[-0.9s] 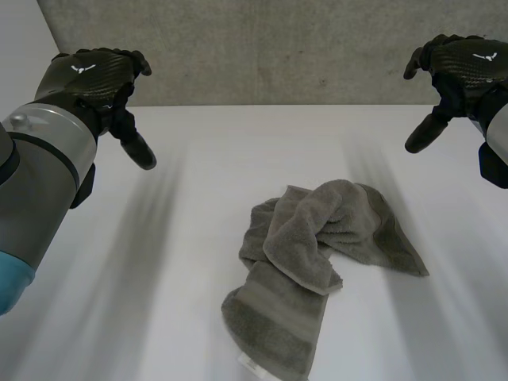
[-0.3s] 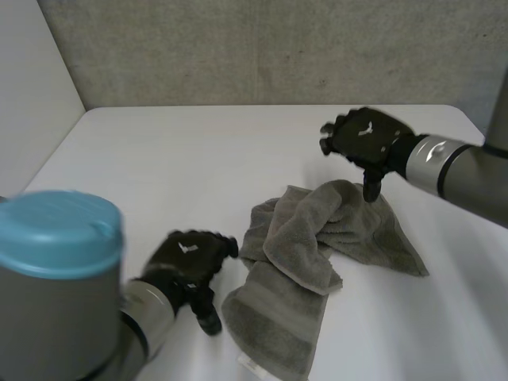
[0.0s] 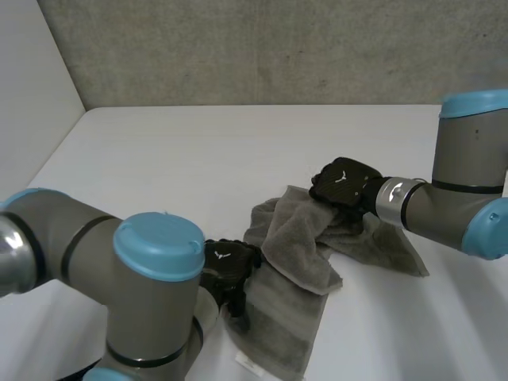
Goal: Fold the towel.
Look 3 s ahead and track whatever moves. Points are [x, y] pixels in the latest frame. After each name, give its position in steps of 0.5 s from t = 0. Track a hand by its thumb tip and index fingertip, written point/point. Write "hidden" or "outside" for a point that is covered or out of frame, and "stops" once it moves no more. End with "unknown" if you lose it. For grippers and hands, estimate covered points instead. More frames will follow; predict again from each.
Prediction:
grey towel: [314, 263] [304, 189] [259, 242] [262, 258] [254, 265] [263, 262] [277, 255]
left robot hand: [243, 328]/[258, 264] [240, 238]/[248, 198] [169, 233]/[176, 204] [133, 257]/[149, 219] [130, 288]/[160, 213] [156, 350]/[183, 298] [157, 320]/[171, 288]
right robot hand: [355, 231]/[316, 199] [341, 141]/[334, 97] [349, 250]/[314, 218] [356, 233]/[317, 179] [333, 266]/[301, 236] [330, 239]/[319, 227] [348, 224]/[341, 210]

